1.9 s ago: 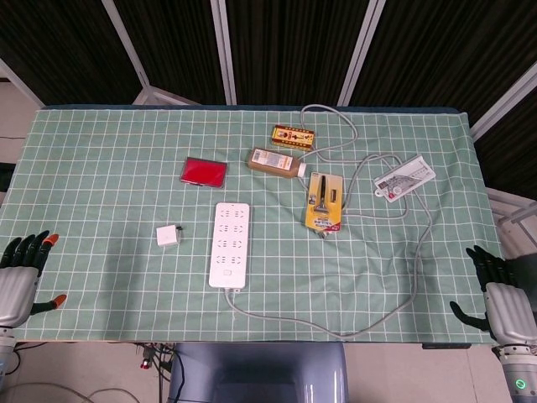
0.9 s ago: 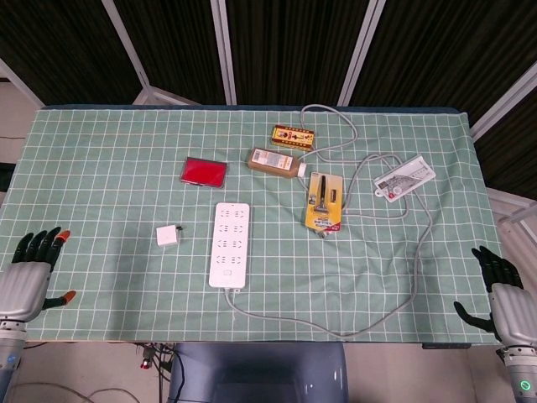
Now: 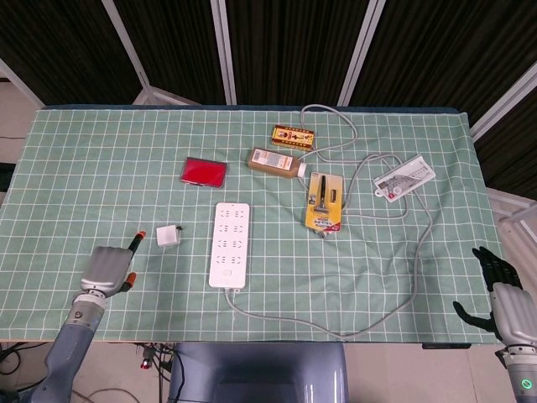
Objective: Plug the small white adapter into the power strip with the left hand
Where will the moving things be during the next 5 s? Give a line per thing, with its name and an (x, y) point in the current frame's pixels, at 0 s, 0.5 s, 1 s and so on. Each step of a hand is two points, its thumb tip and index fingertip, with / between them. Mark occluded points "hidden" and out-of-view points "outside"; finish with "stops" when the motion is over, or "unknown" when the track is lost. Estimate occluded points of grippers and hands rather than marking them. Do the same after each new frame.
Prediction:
small white adapter: (168, 235) (168, 235) (168, 235) (168, 237) (169, 240) (173, 244) stops
left hand: (134, 274)/(143, 233) (152, 273)/(162, 236) (155, 274)/(165, 237) (156, 277)/(166, 240) (159, 283)/(170, 244) (167, 286)/(178, 249) (170, 288)/(181, 251) (163, 289)/(175, 252) (147, 289)/(159, 252) (137, 288)/(148, 251) (146, 286)/(157, 250)

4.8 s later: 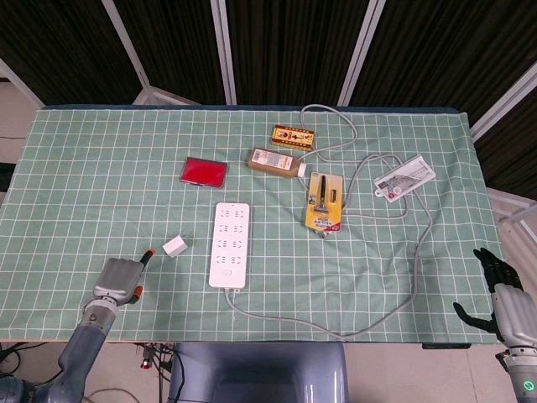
small white adapter: (175, 246) (176, 246) (181, 242) (189, 234) stops
left hand: (141, 287)/(152, 250) (154, 284)/(164, 249) (161, 278)/(170, 245) (166, 274)/(177, 236) (167, 274)/(176, 230) (167, 274)/(175, 226) (163, 255)/(161, 213) (172, 253)/(166, 217) (183, 253)/(177, 220) (187, 252)/(181, 222) (188, 251)/(183, 223)

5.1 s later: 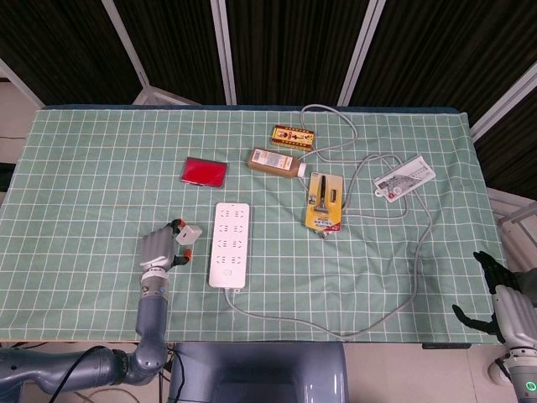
small white adapter: (189, 234) (189, 234) (183, 228) (182, 211) (199, 201) (218, 208) (223, 216) hidden hidden hidden hidden
left hand: (189, 250)/(184, 223) (186, 245)/(184, 224) (177, 235)/(178, 217) (174, 218)/(179, 199) (190, 209)/(200, 189) (210, 215)/(220, 195) (215, 223)/(225, 201) (216, 227)/(227, 207) stops

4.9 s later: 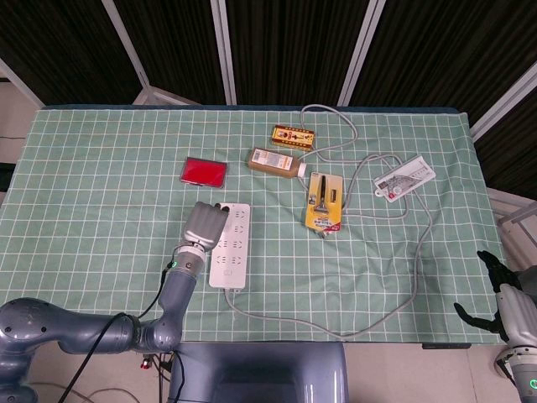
left hand: (218, 228)/(228, 209) (221, 230)/(231, 210) (219, 233)/(229, 213) (219, 234)/(229, 215) (220, 235)/(230, 216) (217, 236)/(228, 214) (214, 238)/(228, 202) (238, 232)/(234, 212) (255, 235)/(236, 231) (250, 236)/(229, 233) (249, 235)/(229, 232)

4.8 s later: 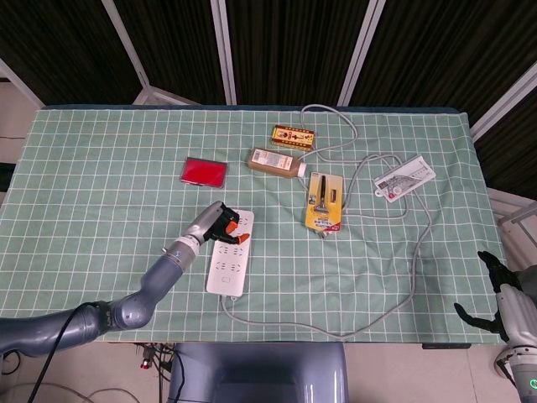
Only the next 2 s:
robot's left hand: (238, 231) (240, 233) (243, 235) (242, 238) (251, 222)

